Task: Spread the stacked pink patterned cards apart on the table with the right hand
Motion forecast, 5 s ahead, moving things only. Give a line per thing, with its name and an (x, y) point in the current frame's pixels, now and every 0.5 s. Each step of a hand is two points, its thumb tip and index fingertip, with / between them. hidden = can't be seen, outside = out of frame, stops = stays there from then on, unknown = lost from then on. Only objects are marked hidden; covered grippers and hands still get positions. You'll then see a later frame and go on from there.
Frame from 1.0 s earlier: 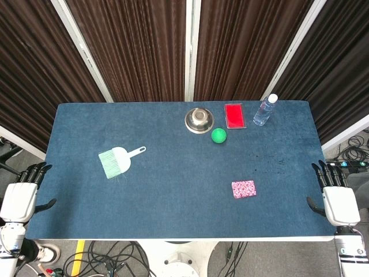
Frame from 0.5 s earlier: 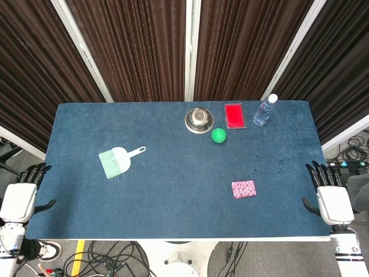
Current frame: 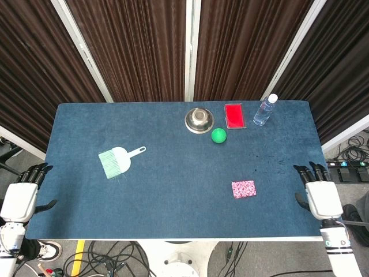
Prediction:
pink patterned cards: (244, 189) (244, 189) (244, 189) (244, 189) (244, 189) (244, 189) (244, 189) (243, 188) (242, 181) (236, 169) (229, 167)
left robot hand: (56, 201)/(53, 166) (55, 201)/(52, 167) (52, 203)/(49, 168) (50, 204)/(45, 169) (49, 205)/(45, 170) (49, 205)/(44, 170) (48, 205)/(43, 170) (49, 204)/(44, 170) (48, 205)/(43, 170) (46, 204)/(41, 170) (42, 206)/(36, 172)
right robot hand: (296, 193)/(294, 166) (263, 193)/(255, 171) (248, 195)/(239, 175) (246, 196)/(236, 178) (246, 196)/(237, 178) (247, 196)/(238, 179) (246, 196)/(237, 179) (246, 195)/(236, 178) (245, 189)/(236, 171) (239, 176)/(229, 159) (232, 174)/(222, 157)

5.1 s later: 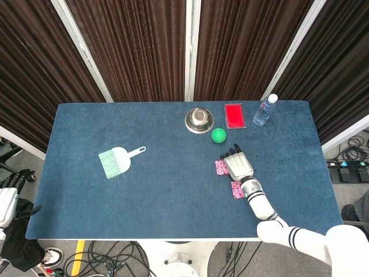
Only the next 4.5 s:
pink patterned cards: (243, 189) (243, 189) (243, 189) (243, 189) (243, 189) (243, 189) (243, 189) (246, 182) (255, 166) (258, 161)
right robot hand: (231, 174)/(221, 157) (230, 174)/(220, 156) (238, 180)/(228, 161) (248, 192)/(238, 173) (247, 196)/(236, 177) (245, 197)/(234, 179) (244, 196)/(234, 178) (247, 190)/(237, 172) (256, 175)/(247, 156) (257, 170)/(249, 151)

